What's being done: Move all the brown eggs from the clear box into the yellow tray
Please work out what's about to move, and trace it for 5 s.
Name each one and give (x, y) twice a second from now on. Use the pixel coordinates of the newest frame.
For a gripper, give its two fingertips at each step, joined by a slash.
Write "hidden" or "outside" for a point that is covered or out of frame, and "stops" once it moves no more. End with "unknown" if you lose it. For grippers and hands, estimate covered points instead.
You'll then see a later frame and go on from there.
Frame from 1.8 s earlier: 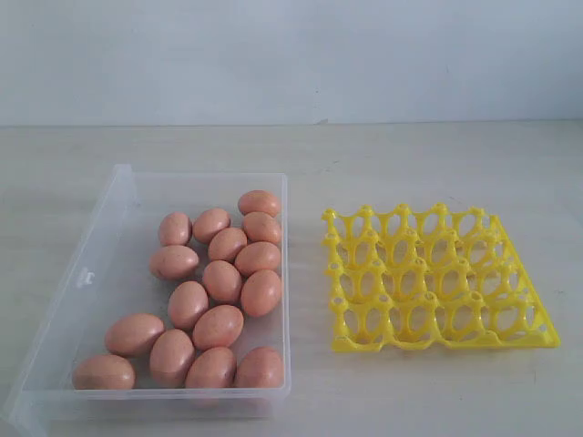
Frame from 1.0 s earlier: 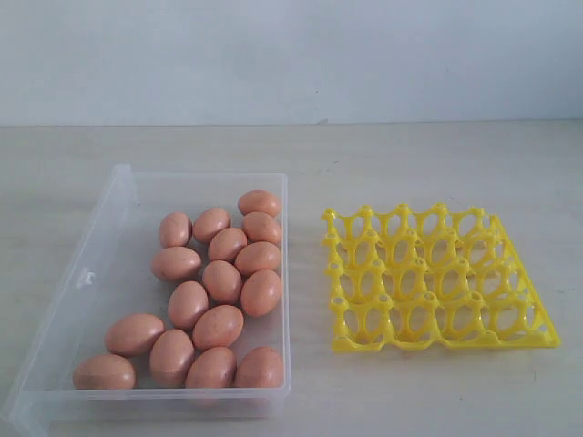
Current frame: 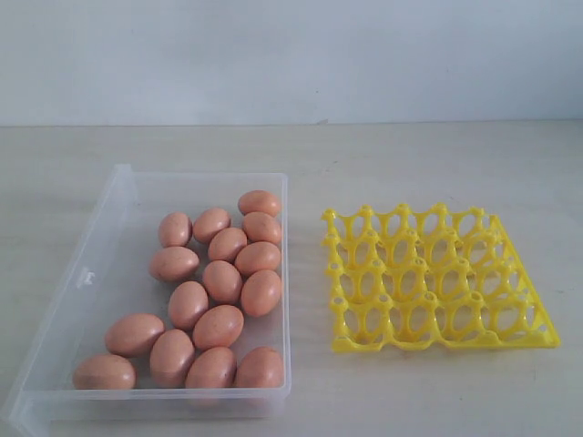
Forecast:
robot's right gripper: outside (543, 46)/(544, 43) outside (334, 339)/(334, 338) (189, 361)/(175, 289) (200, 280)/(201, 274) (232, 332)/(218, 228) (226, 339)/(222, 300) (226, 361)/(214, 312) (229, 350)/(223, 304) (220, 361)/(217, 316)

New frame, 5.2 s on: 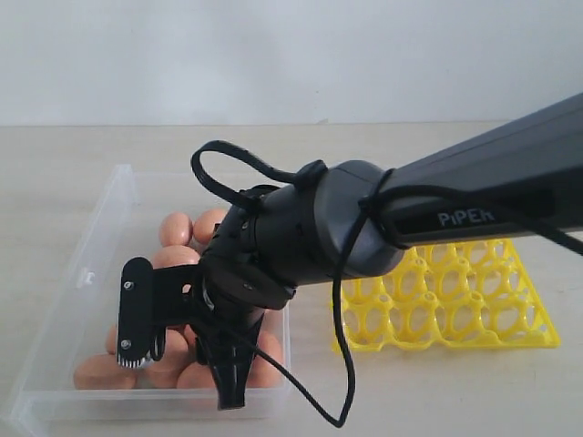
brown egg: (208, 330) (206, 233) (314, 188) (369, 186) (363, 196) (346, 207) (349, 211) (361, 208) (362, 216) (354, 215) (351, 225)
brown egg: (176, 262) (175, 240) stops
brown egg: (175, 230) (168, 217) (175, 211) stops
brown egg: (135, 336) (125, 330) (129, 330) (131, 333) (153, 323) (184, 311) (191, 310) stops
brown egg: (168, 358) (163, 352) (176, 345) (200, 334) (213, 329) (226, 325) stops
yellow egg tray: (432, 279) (432, 279) (432, 279) (432, 279) (432, 279) (432, 279) (432, 281) (435, 287) (435, 290) (424, 290) (421, 304)
robot's right gripper: (217, 359)/(215, 316) (195, 265)/(222, 239) (271, 208)/(306, 197) (346, 197)/(375, 193) (345, 213)/(365, 205) (337, 223)/(356, 213) (341, 228)/(359, 215) (338, 235)/(365, 216) (345, 203)/(371, 189) (371, 231)/(371, 231) (367, 244)/(367, 244)

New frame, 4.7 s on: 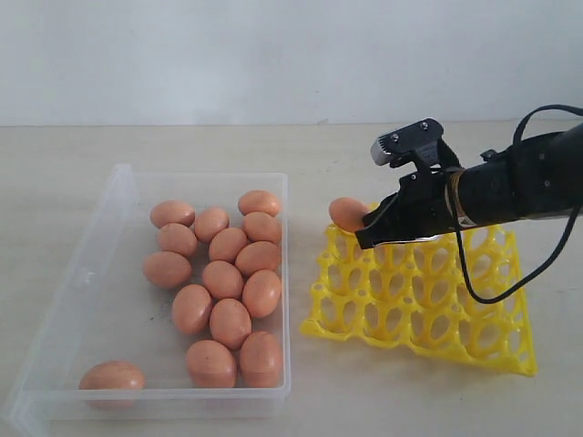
brown egg: (351, 215) (351, 231) hidden hidden hidden hidden (365, 236) stops
yellow egg tray: (420, 290) (422, 314) (426, 323) (431, 322) (436, 320) stops
robot's right gripper: (372, 233)/(372, 232) (366, 245)/(366, 245) (356, 254)/(356, 254) (349, 227)/(349, 227) (233, 248)/(234, 248) (95, 297)/(95, 297) (229, 222)/(229, 222) (166, 205)/(193, 187) (216, 233)/(216, 233) (158, 236)/(169, 229) (160, 279)/(176, 242)

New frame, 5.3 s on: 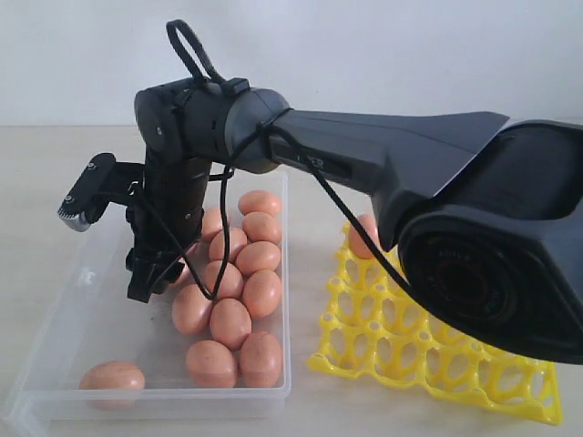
brown egg: (168, 269) hidden hidden hidden hidden (409, 223) (407, 227) (406, 231) (408, 235) (413, 239) hidden
robot's right gripper: (153, 289)/(169, 251) (149, 296)/(164, 266) (85, 199)/(117, 180) (98, 147)/(140, 132) (381, 169)/(420, 169) (396, 243)/(424, 242) (384, 229)/(410, 227) (382, 236)/(408, 232) (384, 224)/(422, 220) (409, 203)/(409, 203) (363, 213)/(363, 213)

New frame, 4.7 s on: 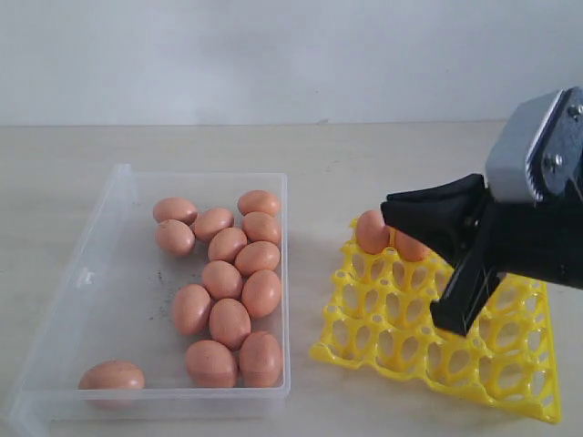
brown egg: (175, 238) (175, 238) (175, 238) hidden hidden (176, 238) (177, 239) (169, 239) (162, 239) hidden hidden
brown egg: (175, 212) (175, 212) (175, 212) hidden hidden hidden hidden hidden hidden (191, 208) (191, 208)
robot's right gripper: (386, 206)/(386, 205) (348, 196)/(348, 196) (149, 272)/(162, 252) (81, 267)/(106, 246) (161, 265)/(192, 244) (152, 246)/(179, 216) (154, 246)/(183, 218) (155, 258)/(180, 238) (111, 220)/(141, 203) (37, 166)/(73, 150) (168, 160)/(182, 129)

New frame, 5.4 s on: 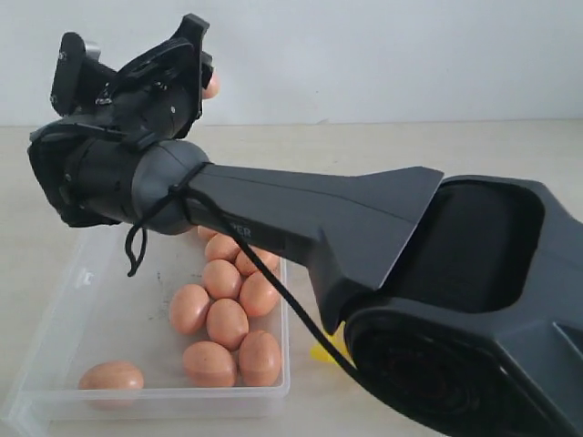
brown egg: (206, 85) hidden hidden hidden hidden hidden hidden hidden (424, 190) hidden hidden
robot's right gripper: (188, 92)/(200, 58) (211, 139)/(229, 107) (302, 131)/(339, 111) (482, 152)/(537, 149) (496, 211)/(548, 208) (465, 236)/(506, 239) (465, 222)/(506, 221) (490, 159)/(541, 148) (465, 194)/(468, 152) (434, 149)/(470, 107) (427, 152)/(449, 101)

